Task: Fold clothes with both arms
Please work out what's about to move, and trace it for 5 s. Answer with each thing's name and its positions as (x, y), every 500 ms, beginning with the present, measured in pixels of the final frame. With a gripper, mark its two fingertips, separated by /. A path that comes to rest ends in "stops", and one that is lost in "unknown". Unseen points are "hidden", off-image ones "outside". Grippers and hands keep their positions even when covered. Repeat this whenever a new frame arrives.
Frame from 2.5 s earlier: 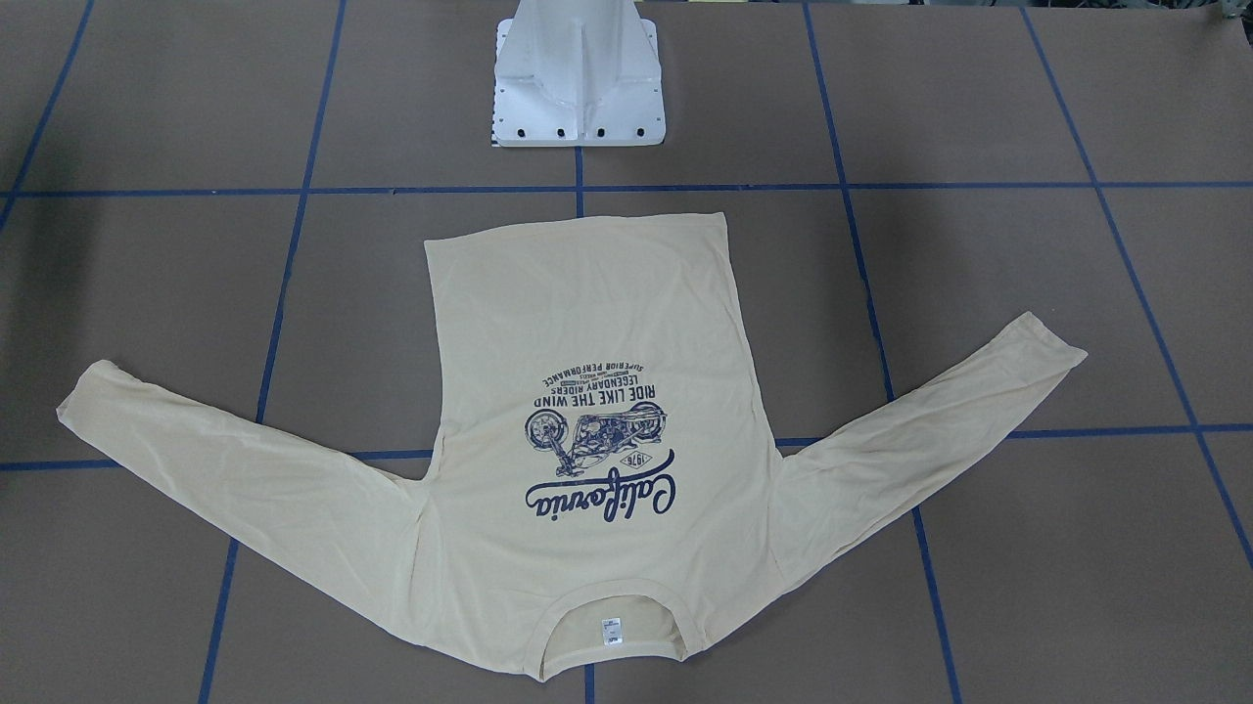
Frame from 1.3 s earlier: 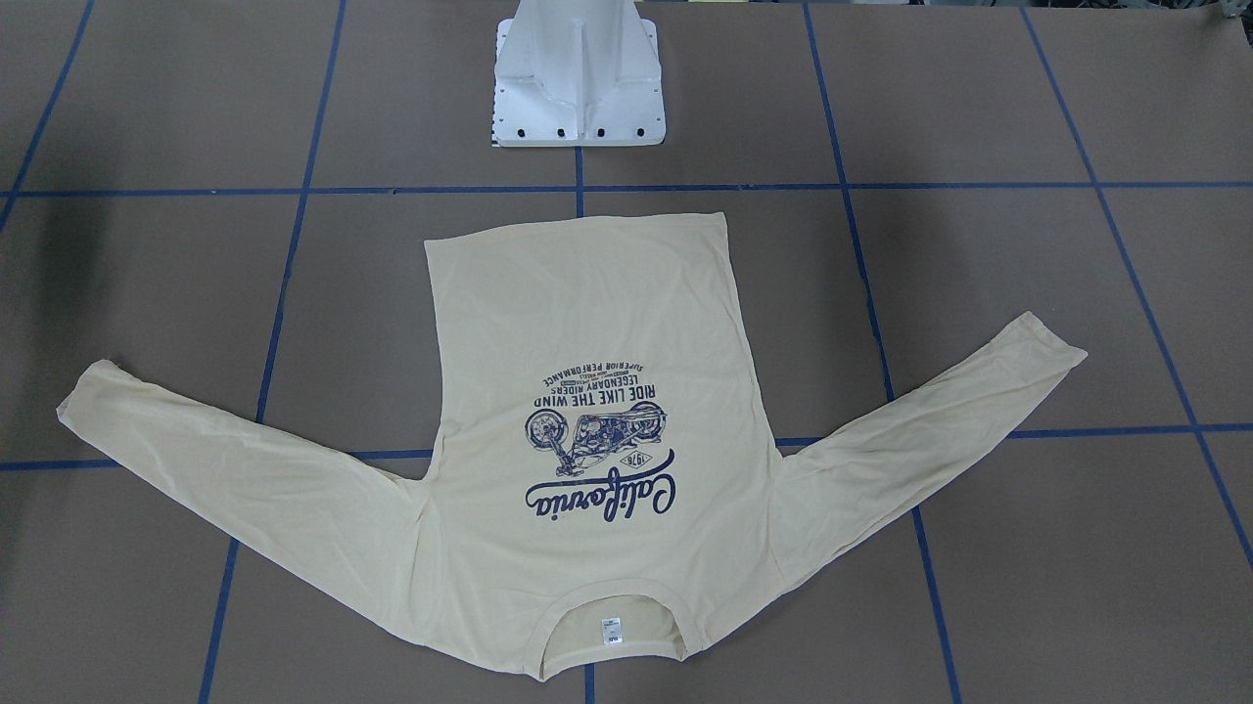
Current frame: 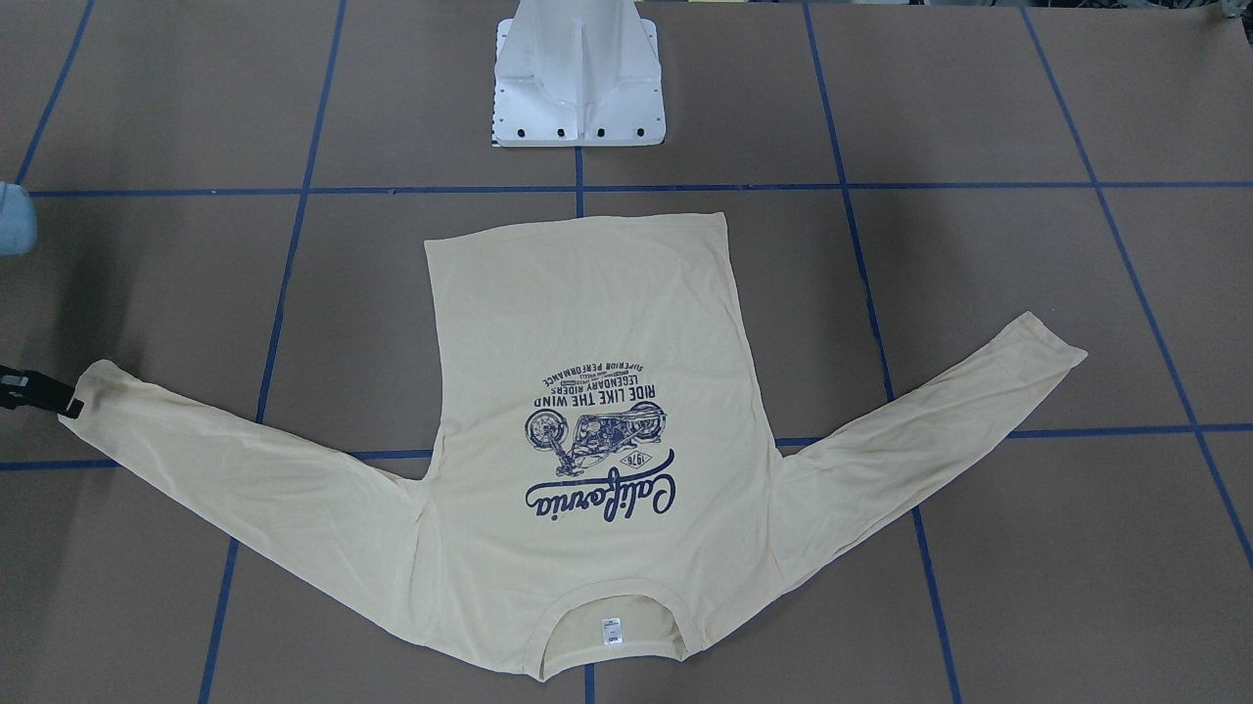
cream long-sleeve shirt: (591, 462) (591, 462) (591, 462) (591, 462) (598, 462) (607, 462) (616, 460) (624, 457) (631, 454) stops
robot's left gripper: outside outside outside outside outside outside outside outside outside outside outside/(1245, 291)
robot's right gripper: (77, 410)/(20, 402) (93, 414)/(41, 406) (89, 414)/(52, 408) (73, 413)/(72, 413) (102, 426)/(101, 426) (297, 459)/(296, 459) (537, 440)/(537, 440) (674, 398)/(673, 398) (732, 390)/(731, 390) (775, 404)/(775, 404) (818, 394)/(785, 398)

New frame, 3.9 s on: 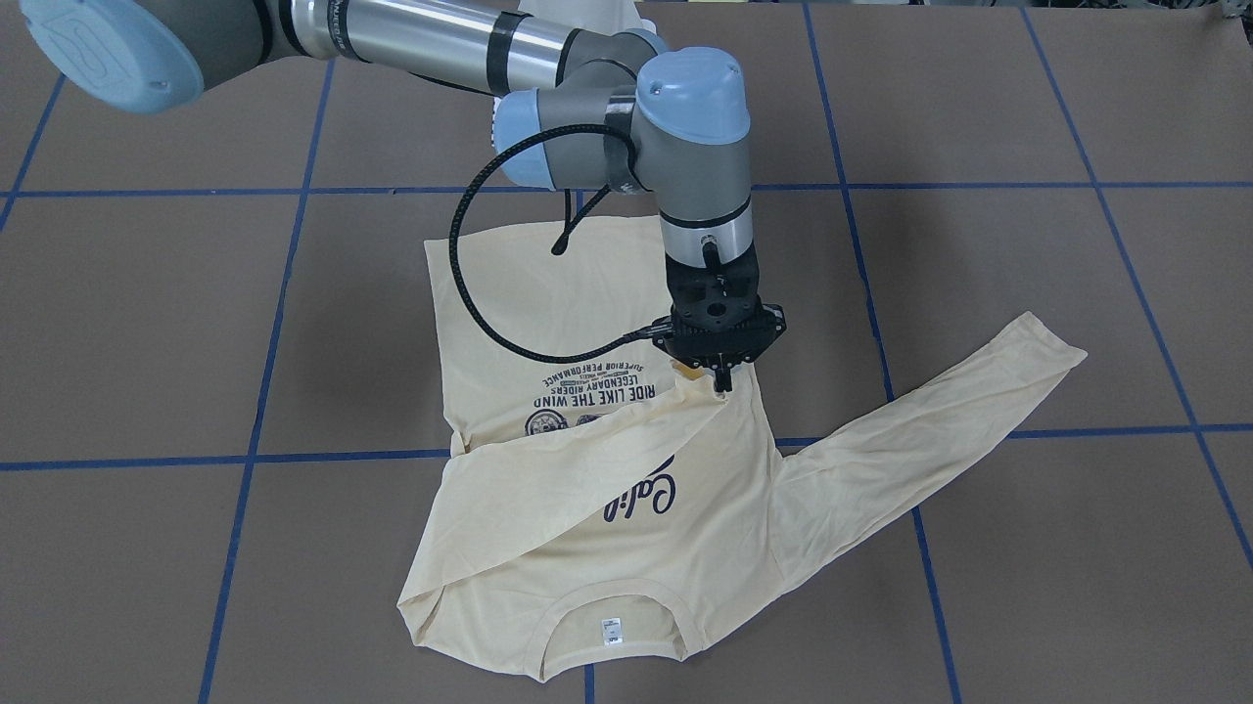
robot's left gripper: outside outside outside (1229, 343)/(1156, 318) (1134, 363)/(1071, 343) (1109, 377)/(1056, 361) (1090, 370)/(1068, 364) (1083, 359)/(1079, 358) (1037, 349)/(1037, 349) (897, 369)/(897, 368) (651, 371)/(650, 371)
robot's right gripper: (723, 387)/(722, 387) (767, 404)/(766, 404) (803, 398)/(788, 400) (871, 373)/(790, 377) (699, 393)/(615, 390) (520, 402)/(440, 399) (477, 406)/(398, 402) (477, 427)/(399, 420) (398, 452)/(318, 443) (171, 455)/(88, 453) (30, 430)/outside

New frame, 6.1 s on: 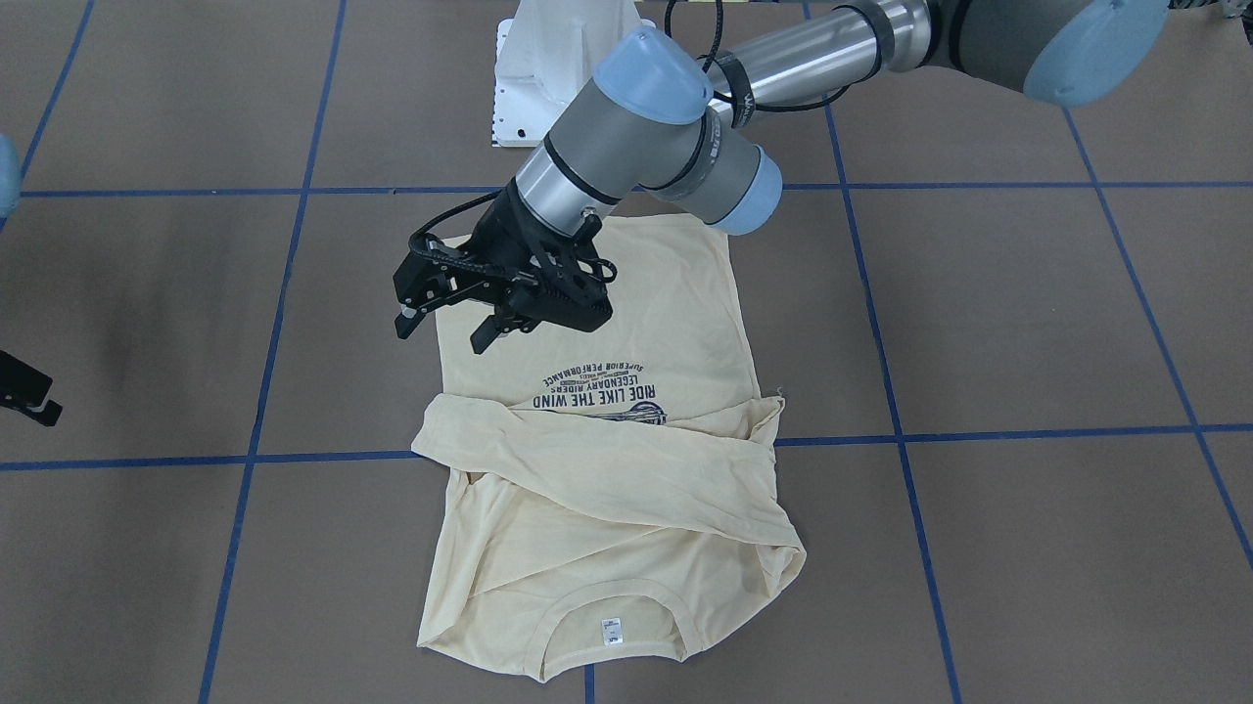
robot's left gripper: (467, 349)/(406, 334) (616, 340)/(548, 316) (666, 354)/(600, 330) (669, 354)/(603, 331) (669, 354)/(603, 331) (670, 355)/(605, 331) (671, 355)/(605, 332) (694, 355)/(631, 334) (721, 347)/(661, 330) (724, 288)/(672, 288) (724, 231)/(676, 238)
robot's right gripper: (58, 417)/outside (329, 318)/(270, 299) (454, 233)/(410, 213) (459, 230)/(419, 211) (453, 242)/(415, 222) (448, 249)/(411, 229) (446, 252)/(412, 234) (444, 252)/(417, 237) (429, 251)/(429, 250) (426, 243)/(425, 243) (423, 226)/(422, 226)

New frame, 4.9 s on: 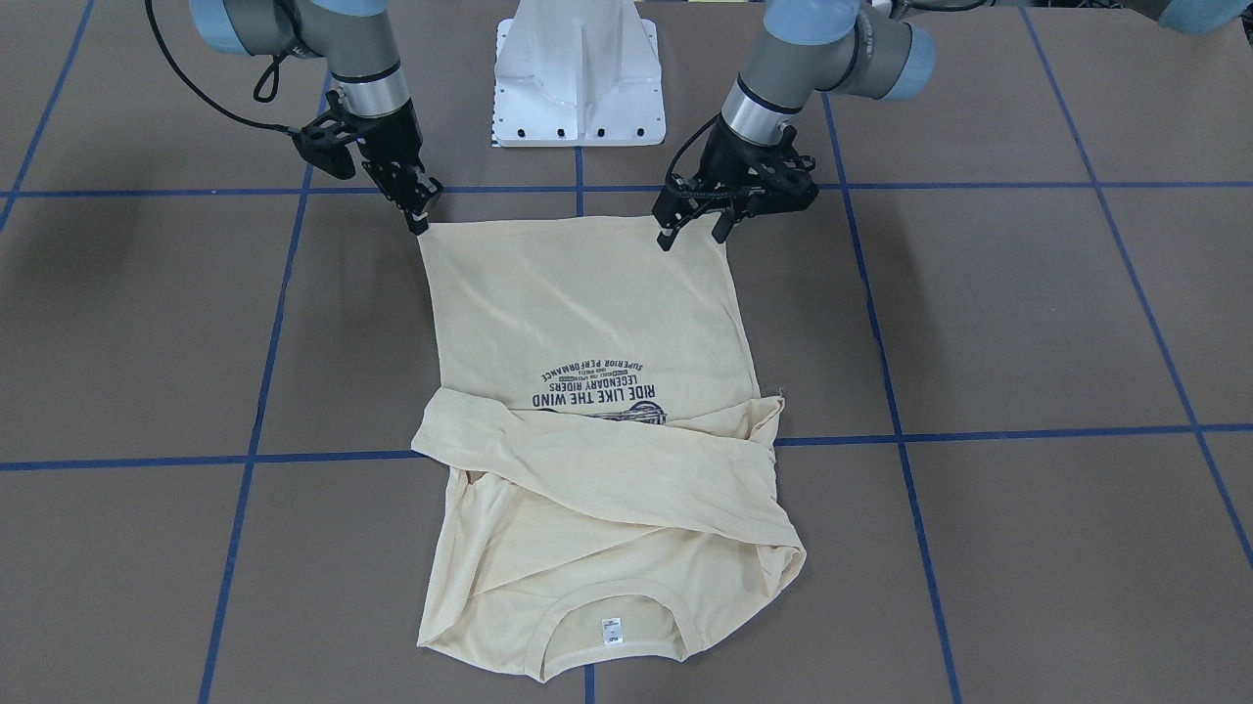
cream long-sleeve shirt: (599, 448) (596, 444) (593, 439) (591, 436) (591, 436) (591, 436) (591, 436) (575, 401) (568, 395) (566, 401) (567, 428)
robot's left gripper: (716, 239)/(666, 245) (737, 214)/(696, 224) (727, 209)/(695, 219) (720, 209)/(694, 217) (716, 208)/(690, 216) (713, 211)/(694, 217) (701, 208)/(701, 208) (705, 174)/(705, 174) (693, 145)/(693, 145) (696, 248)/(695, 248) (745, 377)/(744, 377)
robot's right gripper: (421, 230)/(421, 230) (423, 219)/(423, 218) (417, 214)/(417, 214) (418, 213)/(418, 213) (418, 213)/(417, 213) (417, 214)/(417, 214) (416, 214)/(416, 214) (410, 183)/(410, 183) (403, 163)/(402, 163) (384, 277)/(384, 277) (338, 437)/(337, 436)

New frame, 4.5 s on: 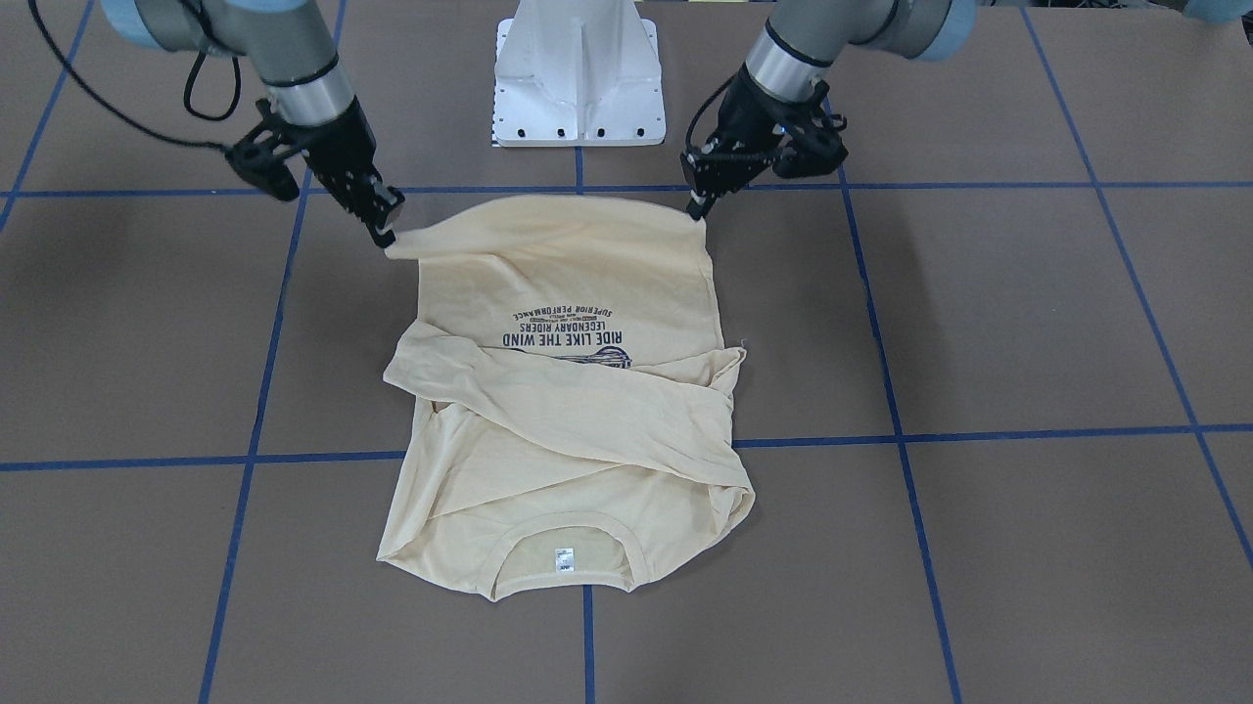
cream long-sleeve shirt: (566, 399) (567, 426) (568, 453) stops
robot's left gripper: (694, 237)/(694, 237) (741, 370)/(741, 370) (751, 464)/(751, 464) (759, 510)/(758, 510) (768, 519)/(756, 524) (782, 519)/(767, 524) (790, 506)/(775, 511) stops
robot's right gripper: (386, 265)/(385, 265) (340, 427)/(339, 427) (363, 517)/(362, 516) (387, 538)/(386, 538) (411, 551)/(385, 537) (414, 510)/(357, 473) (410, 405)/(372, 371) (418, 380)/(385, 348) (429, 363)/(398, 336) (417, 357)/(404, 345) (409, 343)/(409, 343)

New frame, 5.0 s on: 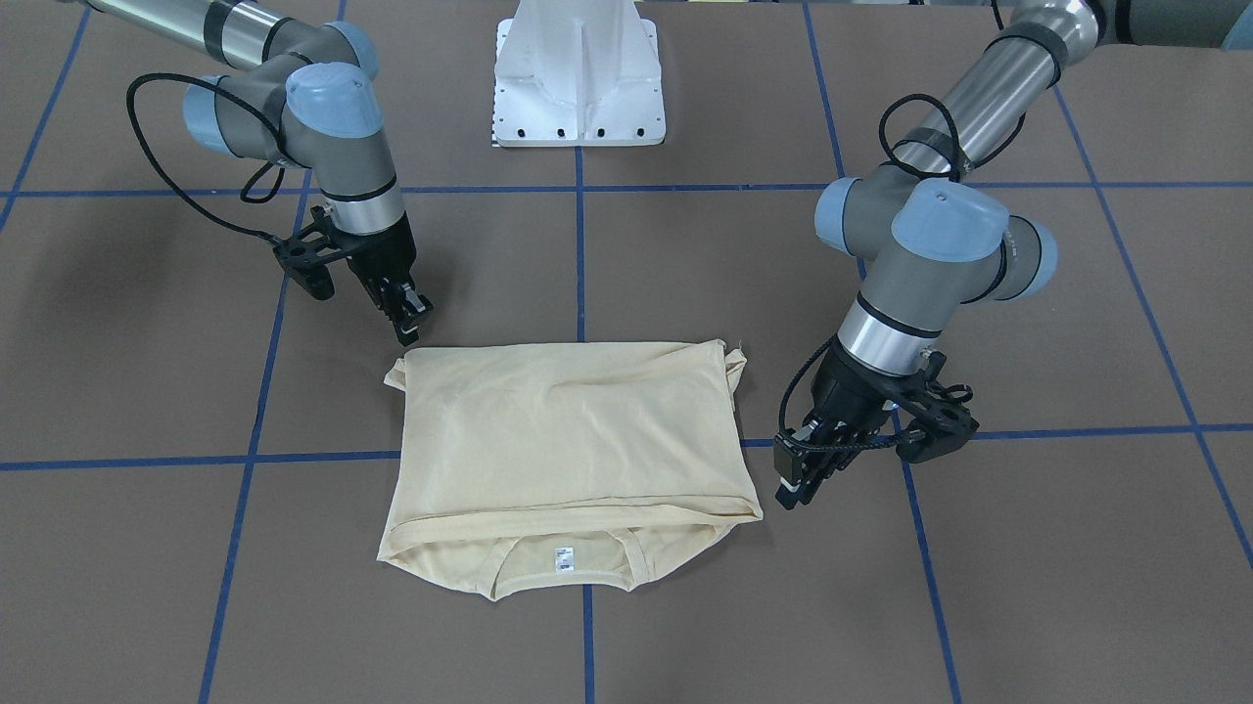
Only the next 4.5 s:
cream long-sleeve shirt: (568, 460) (568, 460) (568, 460) (568, 460) (568, 460) (568, 460) (538, 415) (495, 351) (485, 320) (484, 317)
robot's left gripper: (797, 502)/(782, 507) (800, 504)/(785, 508) (806, 505)/(791, 510) (811, 506)/(797, 511) (815, 508)/(801, 513) (817, 509)/(803, 514) (814, 507)/(799, 512) (775, 472)/(760, 475) (722, 378)/(706, 379) (715, 325)/(690, 325)
robot's right gripper: (409, 343)/(409, 343) (409, 339)/(409, 338) (407, 364)/(388, 347) (413, 368)/(387, 343) (418, 368)/(397, 348) (411, 359)/(411, 358) (412, 310)/(411, 309) (419, 201)/(418, 200) (437, 147)/(432, 144) (457, 156)/(422, 129)

